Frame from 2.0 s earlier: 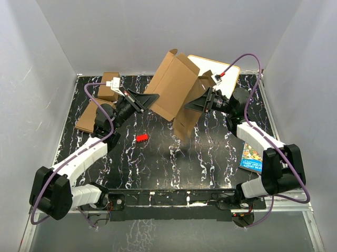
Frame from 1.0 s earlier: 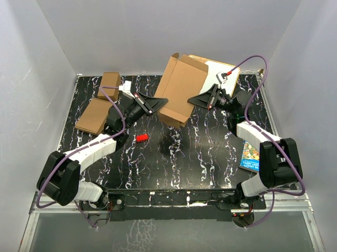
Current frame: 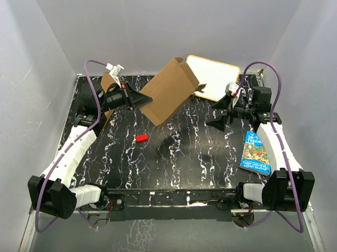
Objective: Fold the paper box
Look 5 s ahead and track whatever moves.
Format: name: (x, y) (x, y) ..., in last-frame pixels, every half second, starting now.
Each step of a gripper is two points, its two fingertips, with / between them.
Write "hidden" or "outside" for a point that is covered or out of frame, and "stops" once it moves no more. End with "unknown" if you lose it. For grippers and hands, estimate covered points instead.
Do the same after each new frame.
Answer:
brown cardboard box blank: (171, 94) (175, 114) (176, 116) (177, 119) (177, 122) (177, 128) (177, 130) (177, 123) (174, 119) (173, 123) (178, 134)
robot's left gripper: (152, 98)/(152, 98) (153, 108)/(153, 109) (154, 111)/(154, 111) (153, 110)/(154, 111) (159, 108)/(159, 108) (159, 116)/(160, 116) (159, 115)/(160, 116) (160, 109)/(160, 110) (163, 111)/(164, 112) (164, 117)/(164, 117) (164, 118)/(164, 118)
robot's right gripper: (206, 122)/(211, 106) (211, 119)/(216, 102) (208, 119)/(210, 113) (207, 123)/(208, 122) (203, 117)/(203, 117) (200, 129)/(203, 126) (205, 126)/(207, 123) (204, 124)/(204, 123) (198, 115)/(199, 115) (199, 118)/(200, 117) (204, 123)/(206, 118)

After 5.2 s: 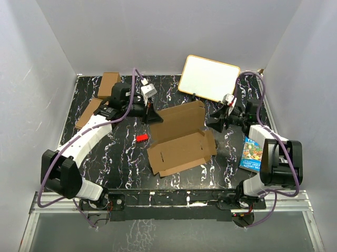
brown cardboard box blank: (180, 138) (179, 137) (177, 131) (175, 125) (173, 119) (173, 121) (173, 123) (175, 128) (178, 135) (178, 128) (176, 122)
robot's left gripper: (163, 120)/(164, 120) (162, 119)/(163, 119) (162, 116)/(163, 117) (162, 106)/(162, 107) (164, 114)/(164, 115) (164, 116)/(165, 117) (164, 119)/(164, 119) (163, 119)/(164, 119) (162, 120)/(163, 120) (162, 112)/(162, 113) (161, 109)/(161, 109)
robot's right gripper: (206, 123)/(210, 115) (211, 126)/(214, 118) (206, 128)/(207, 127) (202, 111)/(202, 110) (199, 114)/(199, 113) (198, 117)/(199, 115) (203, 119)/(207, 108) (209, 103)/(211, 100) (210, 112)/(214, 109) (205, 125)/(209, 119) (201, 118)/(201, 117)

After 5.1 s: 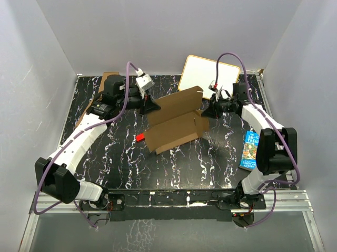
brown cardboard box blank: (175, 121) (176, 115) (176, 114) (176, 113) (175, 117) stops
robot's left gripper: (161, 107)/(161, 107) (162, 108)/(162, 109) (162, 107)/(163, 107) (162, 106)/(162, 107) (163, 111)/(163, 111) stops
robot's right gripper: (201, 114)/(202, 113) (200, 110)/(201, 110) (200, 111)/(201, 110) (200, 111)/(200, 110) (199, 116)/(199, 115) (198, 120)/(199, 118) (203, 120)/(207, 109) (210, 104)/(212, 101) (202, 120)/(204, 112) (200, 129)/(200, 120) (196, 130)/(196, 122)

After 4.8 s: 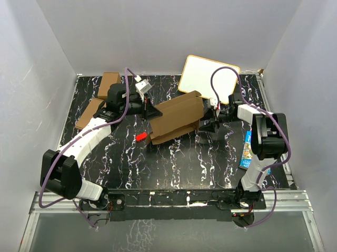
brown cardboard box blank: (175, 119) (176, 118) (176, 118) (176, 118) (176, 118) (176, 118) (175, 118) (174, 117) (174, 117) (177, 122) (180, 128)
robot's left gripper: (163, 113)/(163, 114) (163, 113)/(163, 113) (163, 113)/(163, 113) (163, 113)/(163, 113) (163, 113)/(163, 113) (163, 113)/(163, 113) (163, 113)/(163, 113) (163, 113)/(163, 113) (163, 112)/(163, 113) (162, 111)/(163, 112) (154, 106)/(160, 109)
robot's right gripper: (198, 129)/(198, 120) (195, 130)/(196, 122) (199, 130)/(198, 117) (212, 123)/(213, 114) (208, 114)/(210, 110) (201, 123)/(202, 114) (195, 125)/(197, 117) (192, 126)/(193, 119) (191, 123)/(192, 119) (191, 120)/(192, 119) (196, 119)/(196, 118)

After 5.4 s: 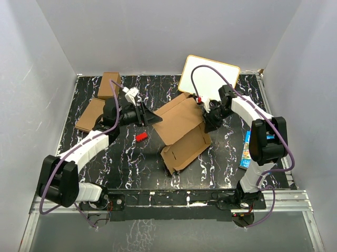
brown cardboard box blank: (182, 133) (182, 137) (181, 140) (180, 140) (180, 140) (179, 139) (179, 139) stops
robot's left gripper: (157, 119)/(162, 118) (160, 125)/(161, 125) (158, 129)/(159, 129) stops
robot's right gripper: (205, 132)/(206, 131) (204, 134)/(205, 133) (204, 138)/(205, 136) (202, 138)/(205, 135) (201, 137)/(205, 133) (200, 138)/(204, 134) (201, 135)/(202, 134) (199, 136)/(202, 133) (198, 133)/(198, 132) (196, 133)/(200, 129) (197, 130)/(198, 129)

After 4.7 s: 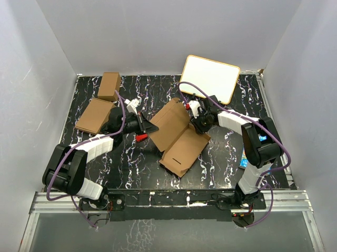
brown cardboard box blank: (179, 137) (178, 136) (179, 137) (180, 133) (182, 129) (180, 130) (180, 130) (181, 136) (181, 137) stops
robot's left gripper: (159, 128)/(159, 128) (159, 128)/(159, 128) (159, 127)/(159, 127) (161, 122)/(162, 122) (166, 115)/(167, 115) (166, 115)/(166, 115) (165, 114)/(165, 115) (169, 120)/(169, 120) (170, 120)/(170, 120) (161, 117)/(164, 124) (151, 127)/(151, 127)
robot's right gripper: (197, 132)/(200, 129) (196, 132)/(201, 127) (202, 135)/(205, 130) (202, 135)/(207, 130) (209, 128)/(216, 121) (209, 116)/(217, 105) (208, 119)/(213, 104) (201, 125)/(203, 111) (198, 123)/(198, 121) (199, 124)/(199, 123) (201, 124)/(201, 123)

